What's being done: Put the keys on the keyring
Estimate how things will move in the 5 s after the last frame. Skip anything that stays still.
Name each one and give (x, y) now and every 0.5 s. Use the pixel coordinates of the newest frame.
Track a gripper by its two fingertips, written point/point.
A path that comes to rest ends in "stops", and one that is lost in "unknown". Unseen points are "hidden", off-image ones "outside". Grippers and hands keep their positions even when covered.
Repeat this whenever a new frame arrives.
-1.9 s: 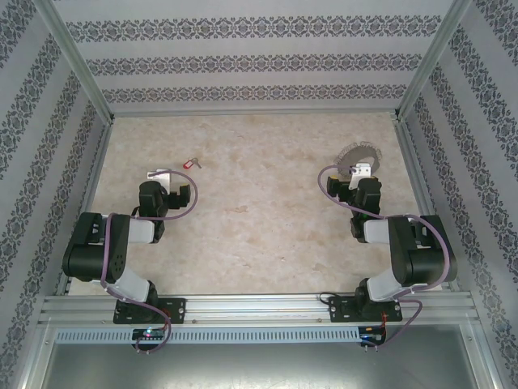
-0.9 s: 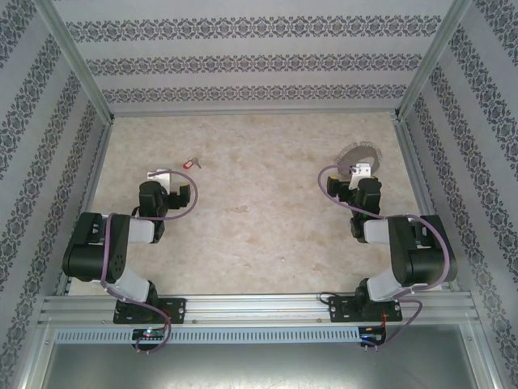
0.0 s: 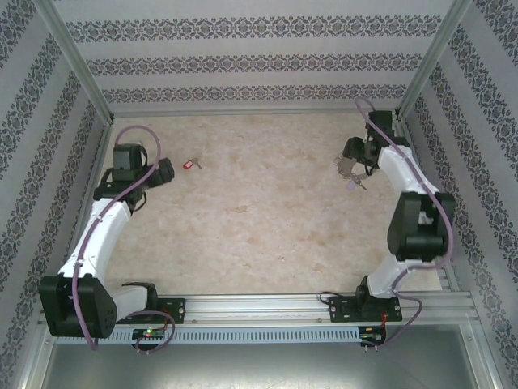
metal plate with keyrings: (359, 160) (359, 160) (341, 164) (323, 167) (306, 170) (268, 200) (258, 209) (256, 209) (253, 209) stops
key with purple tag: (356, 183) (356, 183) (342, 187) (327, 192) (312, 196) hidden hidden (270, 213) (267, 214) stops
robot's left gripper: (136, 176)/(165, 167) (150, 194)/(177, 188) (150, 194)/(178, 188) (152, 194)/(179, 188) (154, 192)/(182, 187) (164, 192)/(192, 190) (171, 192)/(199, 193) (173, 191)/(201, 194) stops
robot's right gripper: (350, 152)/(367, 158) (340, 166)/(353, 170) (336, 166)/(345, 168) (339, 167)/(339, 167) (293, 187)/(293, 187) (263, 229)/(265, 225) (270, 228)/(276, 224) (279, 228)/(285, 226) (273, 230)/(279, 228) (260, 229)/(267, 227) (263, 231)/(269, 228)

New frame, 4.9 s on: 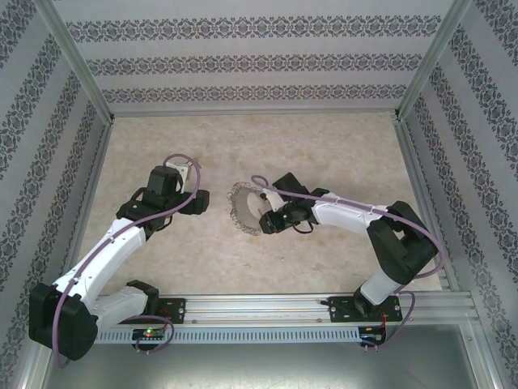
metal plate with keyrings: (251, 208) (251, 208) (251, 208) (251, 208) (251, 208) (250, 207) (248, 206) (253, 204) (256, 206) (260, 206) (262, 204)
robot's left gripper: (175, 191)/(204, 196) (175, 191)/(204, 196) (173, 191)/(203, 196) (172, 189)/(202, 195) (172, 189)/(202, 195) (172, 189)/(202, 195) (180, 192)/(208, 198) (225, 191)/(239, 216) (251, 203)/(257, 231) (254, 197)/(259, 219) (256, 199)/(261, 220)
robot's right gripper: (263, 227)/(270, 224) (264, 236)/(269, 232) (265, 237)/(269, 229) (261, 229)/(262, 224) (261, 233)/(263, 225) (262, 230)/(264, 225) (262, 224)/(262, 223) (266, 216)/(266, 216) (267, 215)/(267, 215) (266, 213)/(266, 213) (267, 209)/(267, 209)

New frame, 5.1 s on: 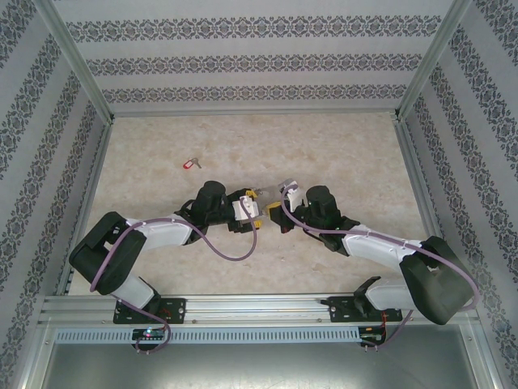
metal plate with keyrings: (262, 203) (263, 200) (262, 197) (263, 190) (264, 184) (267, 184) (269, 184) stops
robot's left gripper: (257, 198)/(261, 221) (254, 200)/(260, 220) (253, 200)/(255, 204) (257, 196)/(258, 198) (258, 189)/(259, 191) (258, 189)/(259, 191) (260, 191)/(261, 193) stops
robot's right gripper: (267, 208)/(268, 208) (268, 205)/(268, 205) (267, 202)/(267, 202) (269, 195)/(271, 193) (276, 211)/(280, 203) (268, 203)/(272, 194) (265, 198)/(270, 187) (265, 198)/(271, 187) (269, 199)/(275, 187) (265, 199)/(272, 186) (263, 197)/(267, 189)

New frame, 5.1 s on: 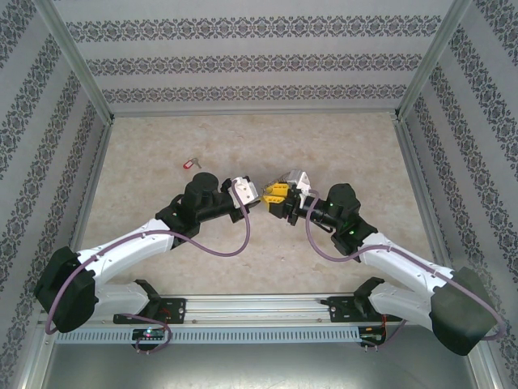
metal plate with keyrings: (272, 186) (272, 186) (272, 186) (266, 184) (258, 195) (258, 207) (257, 208) (255, 214) (251, 217) stops
robot's left gripper: (262, 191)/(263, 194) (262, 192)/(263, 194) (262, 191)/(263, 193) (259, 188)/(261, 193) (250, 184)/(261, 207) (241, 186)/(248, 203) (255, 196)/(256, 203) (254, 200)/(254, 207) (252, 202)/(252, 206) (250, 208)/(250, 208) (249, 210)/(249, 210)
robot's right gripper: (263, 197)/(266, 191) (264, 195)/(266, 190) (266, 190)/(266, 190) (262, 185)/(262, 185) (262, 186)/(262, 186) (262, 196)/(262, 195) (258, 200)/(258, 200) (256, 202)/(256, 202) (254, 206)/(254, 205) (253, 210)/(253, 205) (259, 218)/(260, 205)

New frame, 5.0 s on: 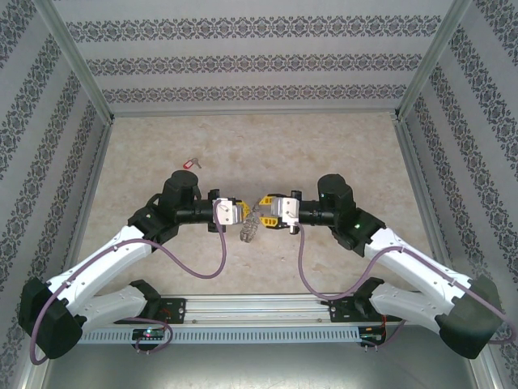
metal plate with keyrings: (251, 220) (253, 220) (254, 221) (253, 217) (253, 216) (255, 218) (254, 218) (257, 211) (216, 188) (172, 163) (168, 149)
robot's left gripper: (249, 210)/(249, 210) (250, 207)/(250, 207) (251, 207)/(251, 208) (251, 207)/(251, 209) (251, 203)/(252, 213) (253, 208)/(253, 209) (254, 207)/(254, 207) (254, 200)/(254, 200) (221, 178)/(221, 178) (158, 151)/(159, 151) (157, 142)/(158, 142)
robot's right gripper: (259, 217)/(260, 205) (258, 219)/(259, 206) (256, 212)/(257, 204) (254, 208)/(254, 208) (254, 209)/(254, 209) (254, 208)/(254, 208) (255, 207)/(255, 207) (255, 210)/(257, 197) (255, 196)/(259, 181) (238, 154)/(245, 153) (232, 171)/(240, 172)

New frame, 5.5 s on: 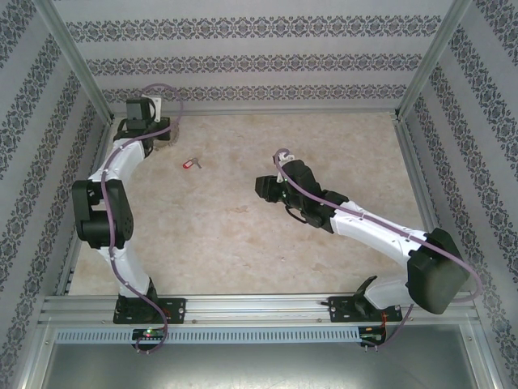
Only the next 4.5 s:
metal plate with keyrings: (164, 135) (198, 149) (208, 168) (230, 185) (226, 170) (216, 151) (224, 152) (223, 152) (191, 146) (182, 152)
key with red tag: (192, 164) (192, 164) (212, 182) hidden (222, 179) (222, 179) (222, 179) (223, 180) (223, 180) hidden
robot's left gripper: (162, 124)/(162, 124) (195, 150)/(196, 150) (206, 157)/(207, 157) (239, 185)/(240, 185) (208, 147)/(208, 147) (220, 148)/(220, 148) (222, 158)/(222, 158) (203, 150)/(204, 150) (178, 141)/(179, 140) (165, 154)/(165, 154)
robot's right gripper: (258, 181)/(266, 181) (261, 182)/(270, 182) (273, 185)/(282, 184) (293, 188)/(302, 189) (287, 186)/(296, 186) (286, 185)/(295, 185) (292, 189)/(300, 189) (287, 192)/(296, 192) (236, 187)/(245, 188) (215, 177)/(224, 178)

